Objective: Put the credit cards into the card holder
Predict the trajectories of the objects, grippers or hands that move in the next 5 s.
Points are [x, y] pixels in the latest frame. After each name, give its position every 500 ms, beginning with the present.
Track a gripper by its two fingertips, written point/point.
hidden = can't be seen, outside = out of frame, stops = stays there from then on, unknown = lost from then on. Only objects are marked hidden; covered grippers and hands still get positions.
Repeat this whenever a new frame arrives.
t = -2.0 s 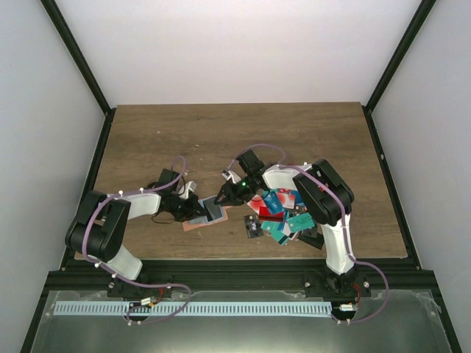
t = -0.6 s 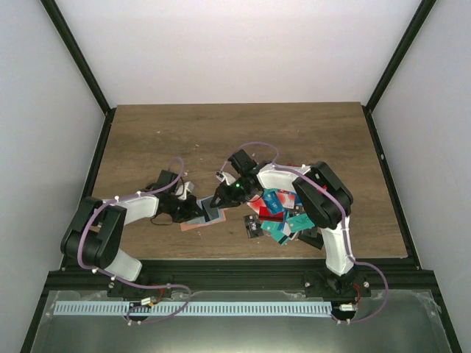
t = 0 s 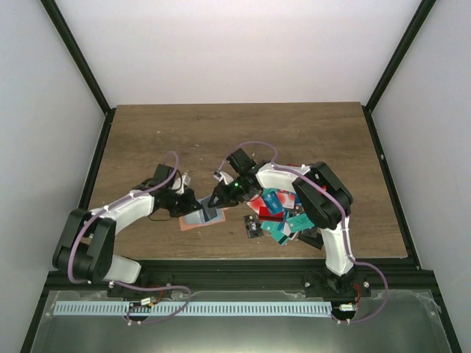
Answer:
black VIP card: [208, 210] [195, 214] stops
blue card: [272, 201] [272, 201] [272, 201] [272, 201] [272, 201] [275, 234] [275, 248] stops
red card with black stripe: [271, 214] [271, 214] [271, 214] [271, 214] [271, 214] [271, 215] [263, 222] [256, 229] hidden hidden hidden
teal card: [300, 222] [300, 222] [300, 222] hidden [300, 222] [299, 224] [286, 221] [274, 218] stops
robot's left gripper: [201, 207]/[201, 207] [190, 190]/[192, 190] [189, 197]/[191, 196] [233, 212]/[237, 212] [266, 191]/[273, 192] [274, 191]/[282, 192] [267, 212]/[275, 214] [259, 222]/[267, 223] [268, 222]/[273, 224] [262, 241]/[267, 243] [264, 246]/[269, 248]
robot's right gripper: [209, 206]/[215, 207] [187, 213]/[193, 213] [196, 202]/[202, 200] [260, 222]/[276, 226] [289, 203]/[308, 213] [299, 209]/[317, 218] [282, 221]/[299, 228] [278, 234]/[296, 243] [273, 252]/[288, 262] [268, 254]/[279, 264] [267, 255]/[273, 261]

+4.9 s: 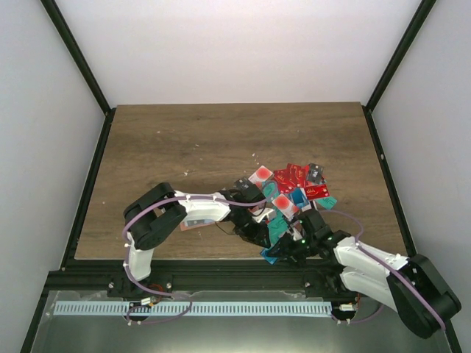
blue card: [274, 252] [275, 249] [276, 246] [277, 236] [278, 214] [271, 202] [256, 198] [243, 193] [242, 191] [225, 190] [199, 206]
robot's left gripper: [264, 246]/[268, 247] [266, 250]/[270, 251] [266, 253]/[270, 254] [259, 243]/[264, 244] [241, 211]/[246, 211] [227, 197]/[234, 198] [228, 187]/[230, 189] [230, 187]/[231, 188] [237, 192]/[237, 192] [217, 192]/[217, 192] [195, 206]/[195, 206]
robot's right gripper: [267, 255]/[274, 261] [269, 256]/[273, 260] [271, 258]/[271, 258] [274, 245]/[274, 246] [277, 228]/[277, 229] [263, 210]/[263, 210] [249, 206]/[249, 206] [248, 209]/[248, 209] [247, 207]/[247, 207] [241, 198]/[243, 198] [231, 191]/[235, 193]

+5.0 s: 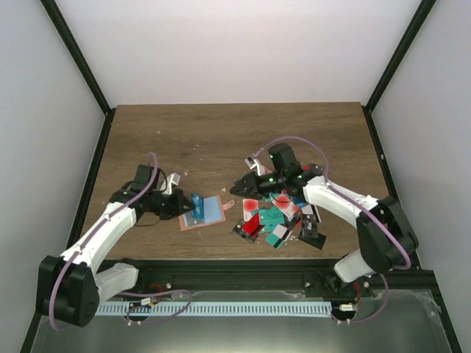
blue card: [197, 207] [200, 213] [202, 214] [203, 211] [204, 209] [207, 209] [210, 210] [212, 212] [211, 216] stops
robot's left gripper: [194, 207]/[195, 207] [197, 213]/[197, 213] [198, 214]/[198, 213] [200, 211]/[200, 211] [201, 209]/[201, 209] [204, 209]/[204, 209] [208, 211]/[208, 211] [210, 214]/[211, 213] [204, 221]/[211, 217] [198, 218]/[200, 217] [202, 221]/[202, 221]
robot's right gripper: [231, 191]/[234, 193] [226, 193]/[229, 194] [223, 194]/[225, 195] [223, 201]/[225, 202] [222, 206]/[223, 207] [224, 211]/[225, 211] [226, 214]/[227, 214] [225, 214]/[226, 214] [223, 210]/[224, 210] [220, 201]/[225, 202] [217, 200]/[222, 202]

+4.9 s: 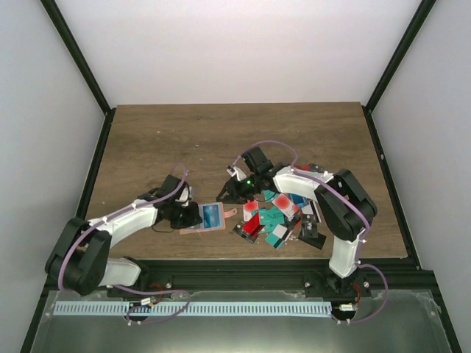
blue card: [210, 216] [210, 216] [215, 215] [214, 215] [214, 215] [212, 215] [210, 215] [206, 216] [201, 216] [196, 216] [194, 216]
robot's left gripper: [202, 221]/[202, 221] [204, 221]/[204, 221] [208, 219]/[209, 219] [208, 219]/[209, 219] [208, 219]/[209, 219] [208, 219]/[209, 219] [208, 219]/[208, 219] [187, 216]/[190, 215] [176, 206]/[185, 203] [206, 208]/[214, 207] [248, 203]/[255, 204]
robot's right gripper: [217, 200]/[222, 201] [217, 202]/[222, 204] [215, 206]/[222, 208] [216, 208]/[224, 211] [215, 211]/[224, 213] [213, 212]/[221, 213] [211, 213]/[219, 214] [191, 215]/[200, 215] [187, 209]/[196, 208] [239, 204]/[255, 206] [264, 217]/[280, 228]

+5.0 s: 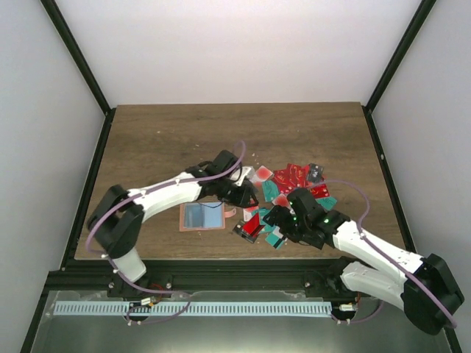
red card with black stripe: [253, 225] [253, 225] [253, 225] [253, 229] [258, 254] [258, 257] [258, 257] [258, 257] [256, 253] [246, 231] [237, 208]
teal card: [272, 217] [272, 217] [270, 219] [267, 223] [260, 246] [259, 250] stops
robot's left gripper: [250, 203]/[257, 204] [265, 206]/[271, 207] [267, 209]/[273, 210] [265, 215]/[270, 216] [264, 237]/[269, 236] [261, 234]/[266, 234] [242, 249]/[247, 250] [243, 259]/[247, 260] [246, 261]/[250, 261] [239, 220]/[244, 220] [211, 190]/[216, 189]
robot's right gripper: [264, 218]/[280, 229] [267, 219]/[277, 234] [266, 214]/[274, 228] [268, 218]/[273, 227] [271, 220]/[277, 228] [267, 227]/[277, 233] [260, 258]/[272, 262] [260, 265]/[270, 268] [263, 268]/[264, 268] [257, 250]/[257, 250] [242, 211]/[242, 211]

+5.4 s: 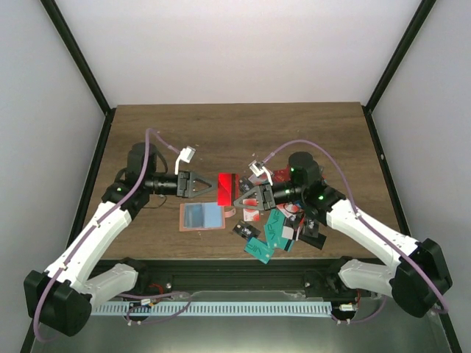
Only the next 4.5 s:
red card with black stripe: [228, 189] [223, 188] [216, 186] [207, 193] [195, 205] [197, 209] [198, 210] [199, 211] [201, 213] [199, 215]
robot's left gripper: [215, 187]/[217, 186] [216, 184]/[217, 183] [216, 185]/[216, 185] [188, 191]/[188, 191] [187, 202]/[187, 202] [194, 205]/[194, 205] [194, 206]/[194, 206] [196, 206]/[196, 206] [198, 210]/[198, 210] [195, 212]/[196, 212]
robot's right gripper: [235, 203]/[235, 203] [233, 201]/[233, 201] [231, 200]/[231, 200] [228, 205]/[233, 206] [219, 205]/[225, 207] [218, 209]/[224, 210] [219, 211]/[224, 212] [220, 215]/[226, 216] stops

